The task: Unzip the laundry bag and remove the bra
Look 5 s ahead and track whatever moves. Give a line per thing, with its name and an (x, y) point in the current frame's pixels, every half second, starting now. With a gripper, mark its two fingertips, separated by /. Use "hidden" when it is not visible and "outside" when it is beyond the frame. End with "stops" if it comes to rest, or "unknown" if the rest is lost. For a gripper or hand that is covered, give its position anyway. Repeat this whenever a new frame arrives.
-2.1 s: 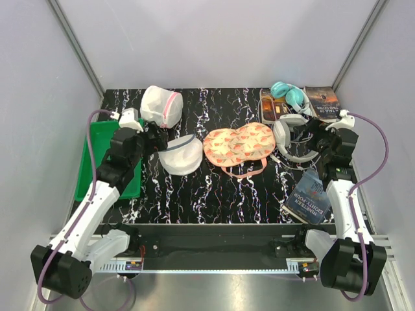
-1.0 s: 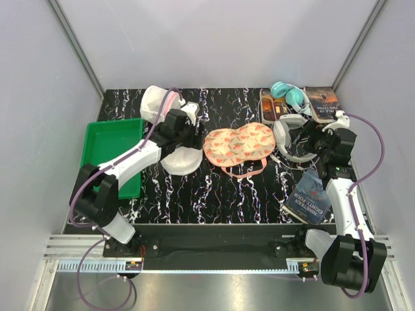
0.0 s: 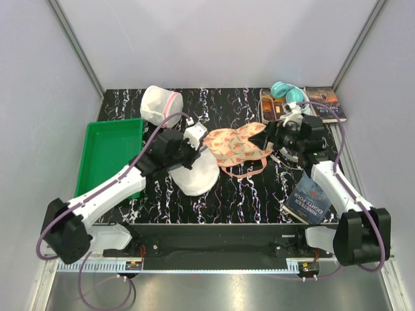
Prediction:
white mesh laundry bag with grey zipper: (195, 172) (205, 190) (210, 197) (213, 204) (214, 204) (220, 195) (226, 187) (224, 180) (220, 164) (217, 160) (214, 157)
robot's left gripper: (200, 154)/(200, 154) (212, 173)/(212, 173) (212, 171)/(219, 190) (185, 172)/(203, 177) (195, 190)/(205, 189) (215, 181)/(215, 181) (220, 169)/(220, 171) (204, 154)/(216, 163) (197, 181)/(210, 181) (208, 174)/(214, 172) (204, 164)/(204, 164)
robot's right gripper: (249, 139)/(262, 136) (224, 161)/(229, 152) (221, 168)/(227, 161) (222, 174)/(232, 170) (221, 191)/(231, 186) (223, 178)/(236, 171) (227, 178)/(233, 173) (229, 168)/(229, 168) (229, 157)/(229, 157) (226, 155)/(226, 155) (224, 156)/(238, 157)

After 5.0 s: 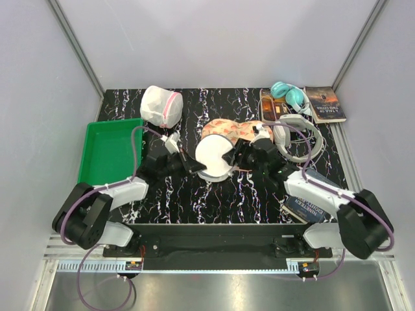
white mesh laundry bag with grey zipper: (215, 157) (205, 153) (208, 159) (208, 160) (207, 162) (207, 161) stops
robot's left gripper: (206, 166)/(206, 166) (197, 158)/(197, 158) (198, 162)/(198, 162) stops
robot's right gripper: (223, 156)/(235, 158) (223, 171)/(233, 165) (221, 173)/(227, 169) (225, 171)/(225, 171) (224, 177)/(229, 173) (219, 182)/(225, 176) (214, 181)/(220, 176) (209, 184)/(214, 179) (212, 183)/(221, 177) (214, 177)/(222, 173) (219, 172)/(219, 172)

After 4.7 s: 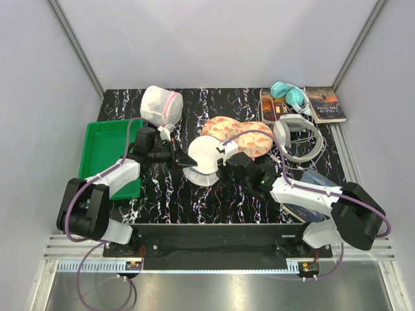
white mesh laundry bag with grey zipper: (204, 161) (204, 163) (203, 166) (204, 168) (204, 170) (205, 171) (207, 172) (205, 175) (209, 179) stops
robot's left gripper: (197, 163)/(197, 163) (188, 166)/(197, 161) (195, 159)/(208, 167) (204, 171)/(212, 179) (210, 178)/(211, 178) (212, 178)/(212, 178) (210, 180)/(210, 180) (205, 172)/(216, 183) (214, 177)/(215, 178) (214, 177)/(214, 177) (205, 174)/(212, 182)
robot's right gripper: (217, 173)/(219, 172) (219, 174)/(219, 174) (212, 180)/(212, 180) (212, 183)/(212, 183) (214, 181)/(214, 181) (222, 174)/(222, 174) (227, 172)/(227, 172) (220, 182)/(220, 182) (219, 182)/(219, 182) (222, 178)/(222, 178) (227, 175)/(227, 175)

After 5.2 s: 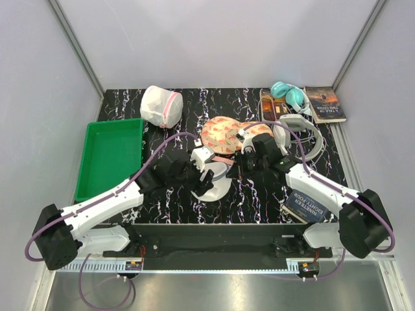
robot's left gripper: (201, 172)/(213, 185) (209, 167)/(219, 179) (210, 173)/(221, 184) (216, 182)/(216, 182) (214, 182)/(214, 182) (208, 177)/(217, 189) (217, 173)/(224, 180) (220, 177)/(220, 177) (217, 181)/(217, 181) (209, 180)/(217, 189) (214, 169)/(224, 180)
robot's right gripper: (227, 176)/(227, 176) (222, 185)/(222, 185) (222, 185)/(222, 185) (222, 184)/(222, 184) (228, 178)/(228, 178) (228, 175)/(228, 175) (223, 180)/(223, 180) (223, 180)/(223, 180) (227, 179)/(227, 179) (228, 178)/(228, 178) (224, 180)/(224, 180)

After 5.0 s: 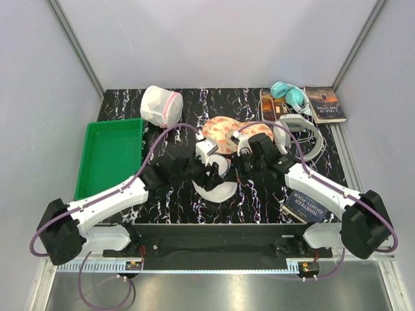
white mesh laundry bag with grey zipper: (215, 179) (215, 179) (217, 179) (217, 180) (217, 181) (217, 181) (217, 181) (217, 183) (218, 187) (217, 188) (215, 189)
robot's left gripper: (213, 169)/(224, 180) (216, 174)/(221, 179) (218, 177)/(218, 177) (215, 182)/(215, 182) (208, 180)/(215, 189) (216, 169)/(226, 181) (218, 170)/(228, 181) (220, 174)/(225, 179) (221, 177)/(221, 177) (213, 180)/(213, 180) (212, 171)/(221, 182)

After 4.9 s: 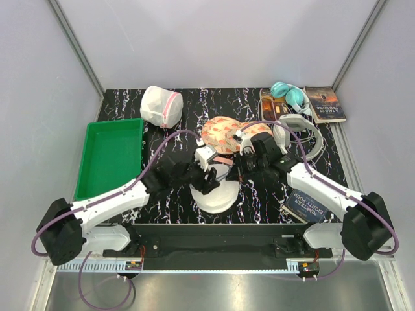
white mesh laundry bag with grey zipper: (215, 189) (214, 191) (213, 193) (210, 195) (209, 195) (209, 196) (210, 195) (210, 196) (210, 196) (212, 191) (214, 189)
robot's left gripper: (210, 173)/(220, 183) (219, 177)/(219, 177) (218, 179)/(218, 179) (212, 181)/(213, 181) (213, 171)/(221, 181) (219, 178)/(219, 179) (217, 180)/(217, 180) (212, 182)/(212, 182) (211, 175)/(211, 175) (211, 162)/(211, 162) (217, 167)/(225, 172)
robot's right gripper: (227, 178)/(227, 178) (225, 181)/(225, 181) (226, 180)/(226, 180) (228, 179)/(228, 179) (226, 181)/(226, 181) (225, 181)/(225, 181) (227, 179)/(227, 179) (225, 179)/(225, 179) (227, 173)/(237, 171) stops

